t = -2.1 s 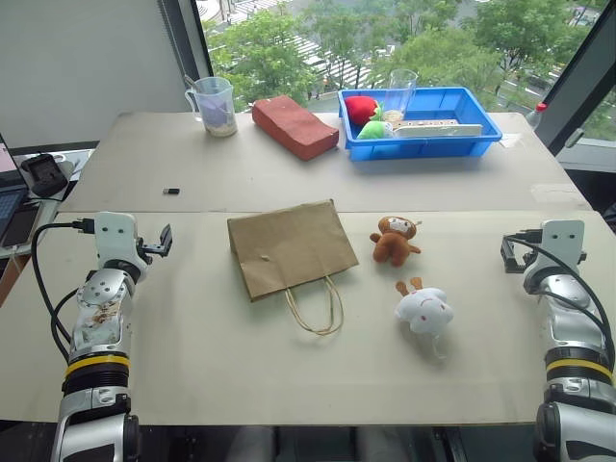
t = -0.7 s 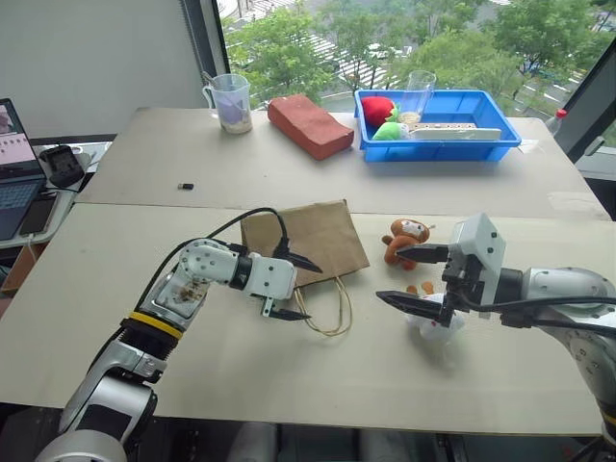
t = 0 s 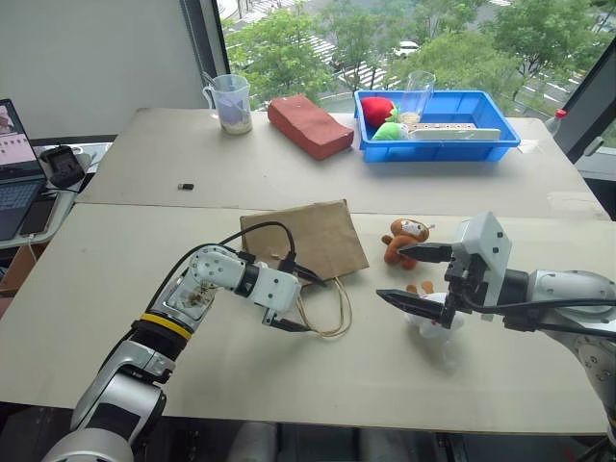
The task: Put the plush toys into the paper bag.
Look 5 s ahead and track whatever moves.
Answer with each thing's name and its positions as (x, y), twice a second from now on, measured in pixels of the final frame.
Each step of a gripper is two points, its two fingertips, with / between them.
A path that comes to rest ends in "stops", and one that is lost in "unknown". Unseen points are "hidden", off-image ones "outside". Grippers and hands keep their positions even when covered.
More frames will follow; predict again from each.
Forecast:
brown paper bag: (304, 245) (304, 245) (303, 242) (301, 241) (295, 242) (275, 245) (266, 212) (265, 201) (268, 213) (277, 216) (282, 232)
brown plush toy: (405, 243) (405, 243) (404, 243) (403, 243) (402, 242) (396, 241) (395, 240) (393, 240) (394, 240) (402, 242) (403, 243)
left gripper: (327, 285)/(312, 329) (330, 290)/(319, 322) (331, 290)/(327, 300) (329, 261)/(330, 265) (324, 236)/(326, 241) (317, 205)/(318, 210) (265, 101)/(268, 106) (257, 80)/(261, 84) (286, 151)/(289, 155) (295, 179)/(297, 183) (300, 196)/(302, 201)
right gripper: (375, 292)/(397, 251) (374, 286)/(397, 245) (376, 283)/(399, 243) (366, 279)/(383, 252) (335, 264)/(340, 260) (306, 260)/(311, 256) (306, 260)/(310, 255) (301, 254)/(306, 249) (308, 239)/(317, 229) (380, 267)/(405, 238) (413, 317)/(431, 293)

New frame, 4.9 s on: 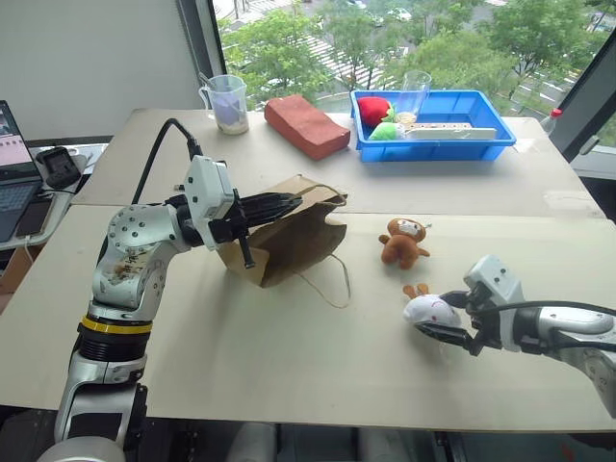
white plush toy: (431, 312) (414, 287) (313, 254) (290, 253) (268, 252) (266, 253) (264, 253) (266, 252) stops
brown plush toy: (403, 243) (400, 244) (406, 244) (401, 243) (397, 242) (397, 242) (384, 244) (309, 251) (300, 247) stops
left gripper: (300, 196)/(302, 201) (299, 195)/(301, 200) (310, 190)/(312, 194) (307, 192)/(309, 197) (304, 195)/(306, 200) (307, 193)/(309, 198) (307, 193)/(309, 197) (310, 193)/(312, 197) stops
right gripper: (415, 325)/(435, 297) (408, 286)/(417, 276) (310, 252)/(319, 244) (336, 247)/(354, 232) (362, 242)/(390, 220) (377, 239)/(394, 228) (376, 238)/(387, 229) (306, 245)/(314, 238) (307, 241)/(324, 225) (321, 241)/(345, 218) (316, 303)/(333, 272)

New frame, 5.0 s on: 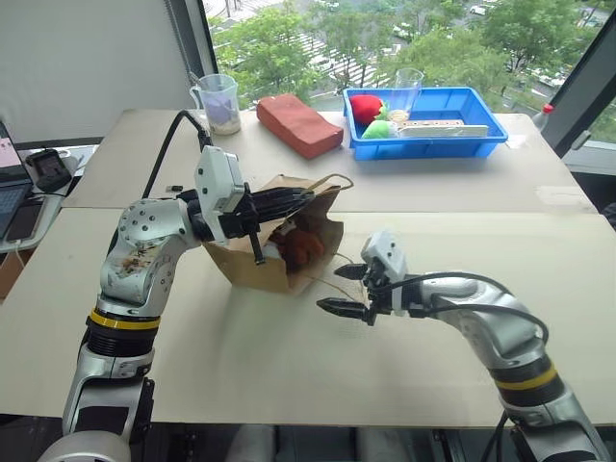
brown paper bag: (276, 236) (278, 235) (308, 231) (318, 234) (321, 236) (329, 242) (328, 249) (328, 255) (333, 255) (339, 251) (344, 259)
white plush toy: (269, 251) (270, 249) hidden hidden hidden hidden (308, 270) (311, 275) (315, 272) hidden hidden
brown plush toy: (299, 244) (302, 243) hidden hidden hidden (333, 235) (338, 242) (337, 244) (338, 244) hidden hidden
left gripper: (313, 191)/(315, 195) (313, 190)/(315, 194) (332, 152)/(335, 157) (326, 159)/(331, 168) (271, 171)/(288, 202) (256, 206)/(274, 245) (280, 238)/(285, 280) (285, 252)/(288, 298) (292, 250)/(317, 286) (308, 261)/(314, 264) (292, 246)/(298, 261)
right gripper: (316, 303)/(333, 272) (333, 283)/(338, 279) (332, 240)/(338, 235) (323, 229)/(331, 219) (327, 237)/(343, 203) (339, 234)/(348, 182) (347, 226)/(352, 176) (349, 234)/(354, 180) (351, 231)/(357, 179) (349, 242)/(351, 185) (378, 241)/(383, 187)

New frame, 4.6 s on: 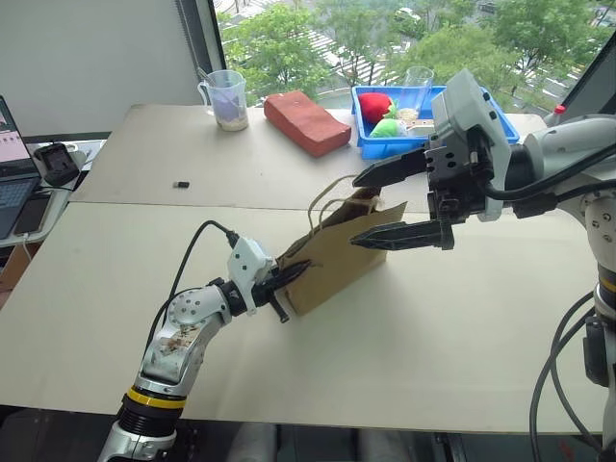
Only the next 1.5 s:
brown paper bag: (338, 250) (345, 261) (353, 271) (359, 279)
left gripper: (306, 259)/(312, 262) (288, 242)/(294, 260) (270, 226)/(277, 259) (244, 203)/(256, 248)
right gripper: (349, 241)/(352, 183) (385, 242)/(391, 188) (422, 243)/(430, 194) (453, 248)/(465, 203)

